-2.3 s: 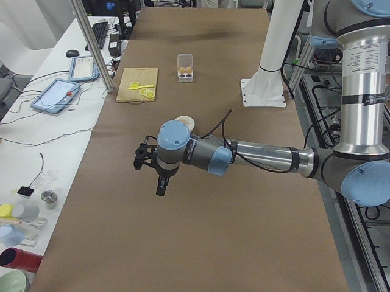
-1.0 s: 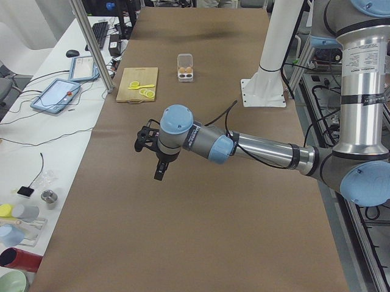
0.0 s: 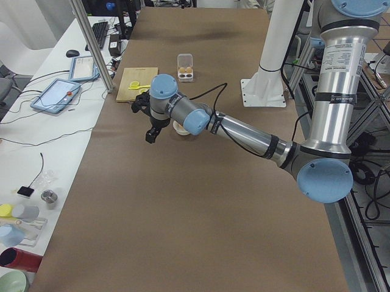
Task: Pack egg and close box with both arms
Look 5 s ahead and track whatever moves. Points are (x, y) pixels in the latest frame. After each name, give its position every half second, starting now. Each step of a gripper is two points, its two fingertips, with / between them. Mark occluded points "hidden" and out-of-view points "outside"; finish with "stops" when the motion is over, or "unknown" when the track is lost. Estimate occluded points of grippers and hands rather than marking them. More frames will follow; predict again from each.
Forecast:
robot's left gripper: (152, 142)/(164, 127) (155, 125)/(168, 112) (157, 116)/(170, 107) (159, 115)/(171, 107) (163, 118)/(173, 112) (168, 123)/(178, 116) (174, 125)/(184, 119) (178, 126)/(187, 121) stops

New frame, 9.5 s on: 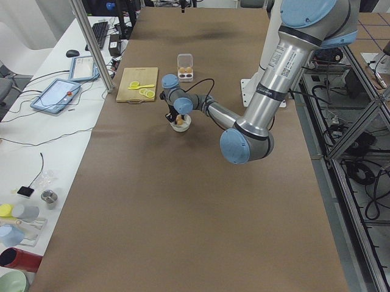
brown egg: (179, 120) (179, 120) (179, 119) (178, 117) (176, 113) (174, 106) (173, 96) (172, 86) (175, 80) (181, 76) (183, 72)
robot's left gripper: (175, 124)/(183, 120) (176, 124)/(182, 120) (176, 123)/(182, 120) (175, 120)/(181, 116) (173, 116)/(179, 113) (169, 109)/(176, 105) (166, 98)/(173, 95) (167, 88)/(173, 85) (172, 82)/(178, 78) (178, 79)/(184, 76) (181, 73)/(186, 69)

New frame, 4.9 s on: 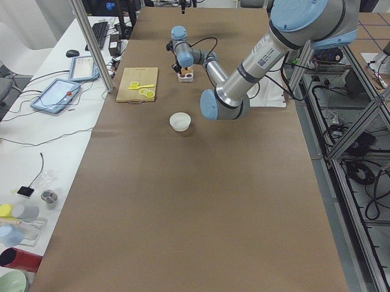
robot's left gripper: (180, 74)/(186, 71) (179, 71)/(184, 68) (180, 72)/(186, 69) (184, 73)/(189, 70) (187, 74)/(192, 71) (186, 73)/(192, 70) (185, 73)/(193, 69) (180, 70)/(191, 65) (172, 73)/(182, 66) (161, 86)/(173, 78) (153, 102)/(166, 93)
robot's right gripper: (183, 13)/(182, 7) (183, 13)/(183, 7) (183, 13)/(183, 7) (183, 13)/(183, 7) (183, 13)/(183, 7) (183, 13)/(183, 7) (183, 13)/(183, 7) (183, 13)/(183, 7) (183, 14)/(183, 8) (182, 15)/(181, 10) (179, 19)/(179, 17)

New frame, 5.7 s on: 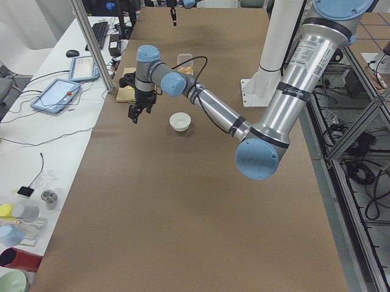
robot's left gripper: (135, 124)/(148, 114) (125, 147)/(137, 135) (120, 152)/(133, 140) (120, 154)/(133, 142) (120, 154)/(133, 142) (120, 155)/(133, 142) (120, 155)/(133, 142) (120, 155)/(133, 142) (120, 156)/(133, 144) (123, 164)/(135, 151) (125, 186)/(137, 170)
robot's right gripper: (175, 26)/(175, 26) (176, 33)/(176, 33) (181, 42)/(181, 42) (180, 48)/(180, 48) (181, 54)/(181, 54) (182, 58)/(182, 58) (181, 60)/(181, 60) (178, 60)/(178, 60) (167, 49)/(167, 49) (159, 36)/(159, 34) (157, 22)/(157, 18)

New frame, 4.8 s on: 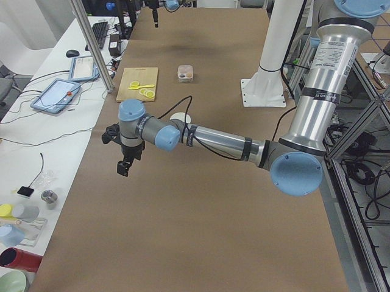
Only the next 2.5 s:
robot's left gripper: (126, 175)/(138, 160) (127, 197)/(139, 180) (132, 207)/(142, 189) (138, 214)/(148, 195) (156, 216)/(165, 197) (157, 209)/(164, 190)
robot's right gripper: (156, 28)/(156, 24) (160, 17)/(160, 12) (166, 12)/(167, 7) (169, 11)/(170, 5) (172, 10)/(173, 4) (172, 10)/(173, 4)

